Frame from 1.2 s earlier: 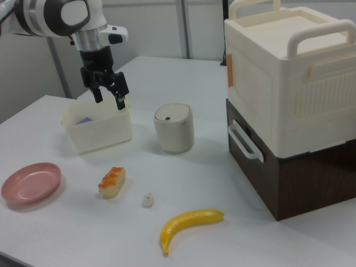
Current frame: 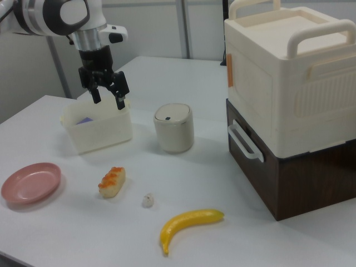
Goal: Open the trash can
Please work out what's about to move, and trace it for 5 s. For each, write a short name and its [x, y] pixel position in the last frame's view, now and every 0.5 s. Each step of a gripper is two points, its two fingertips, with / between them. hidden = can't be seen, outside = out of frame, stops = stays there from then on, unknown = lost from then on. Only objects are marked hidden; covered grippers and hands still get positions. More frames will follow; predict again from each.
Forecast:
black robot gripper: [97, 102]/[121, 108] [92, 107]/[119, 112] [95, 105]/[120, 110] [101, 101]/[122, 107] [126, 104]/[140, 107] [153, 108]/[160, 107] [168, 111]/[171, 109] [168, 114]/[170, 112] [168, 117]/[170, 115] stops

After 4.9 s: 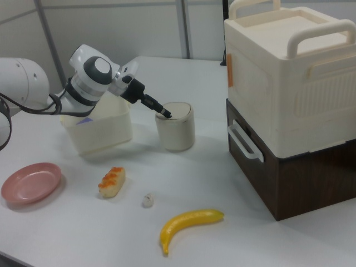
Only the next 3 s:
small white trash can: [176, 126] [176, 122] stops
black robot gripper: [168, 117]/[170, 115] [153, 113]/[155, 112] [138, 110]/[142, 110] [125, 110]/[130, 111] [111, 109]/[118, 112] [102, 107]/[114, 112] [100, 103]/[122, 110]

